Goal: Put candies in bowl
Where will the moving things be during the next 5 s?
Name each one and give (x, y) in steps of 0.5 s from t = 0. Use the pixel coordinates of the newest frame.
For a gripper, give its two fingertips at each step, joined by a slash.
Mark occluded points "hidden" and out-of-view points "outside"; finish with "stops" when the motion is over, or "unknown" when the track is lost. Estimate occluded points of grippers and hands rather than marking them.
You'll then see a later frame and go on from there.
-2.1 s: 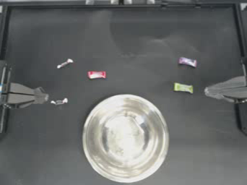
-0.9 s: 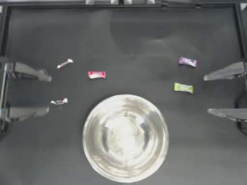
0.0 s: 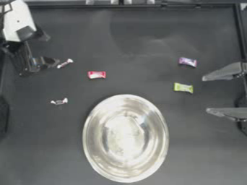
brown and white twist-wrapped candy: (65, 64) (65, 64) (65, 64) (65, 64) (65, 64) (65, 64) (66, 64) (68, 61) (75, 50) (100, 78) (117, 119)
left gripper: (50, 38)/(59, 61) (56, 42)/(62, 62) (61, 48)/(67, 66) (64, 53)/(69, 69) (64, 55)/(69, 71) (65, 59)/(68, 69) (65, 62)/(66, 65) (68, 59)/(69, 62) (75, 49)/(76, 52) (100, 77)/(100, 80) (118, 117)/(117, 121)

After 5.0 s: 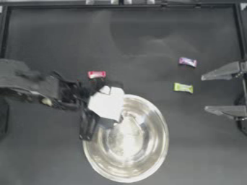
brown and white twist-wrapped candy: (117, 119) hidden hidden hidden (134, 128) stops
left gripper: (118, 117)/(117, 121) (124, 125)/(123, 128) (114, 102)/(114, 113) (103, 79)/(104, 98) (76, 67)/(77, 90) (49, 61)/(51, 83) (47, 61)/(49, 83) (46, 60)/(49, 81) stops
right gripper: (201, 78)/(205, 108) (201, 78)/(205, 108) (201, 78)/(205, 108) (201, 78)/(204, 107) (201, 75)/(204, 104) (208, 58)/(206, 85) (209, 42)/(204, 65) (200, 40)/(196, 60) (193, 40)/(189, 57) (190, 48)/(187, 65) (189, 53)/(186, 68)

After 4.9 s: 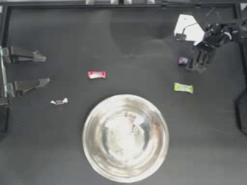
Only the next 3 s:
purple wrapped candy: (188, 62) (188, 62) (186, 61) (187, 57) (181, 53) (159, 81) (136, 112)
right gripper: (189, 52)/(186, 68) (188, 55)/(185, 70) (187, 58)/(186, 65) (188, 55)/(187, 60) (182, 51)/(181, 55) (161, 79)/(160, 85) (137, 109)/(138, 115)

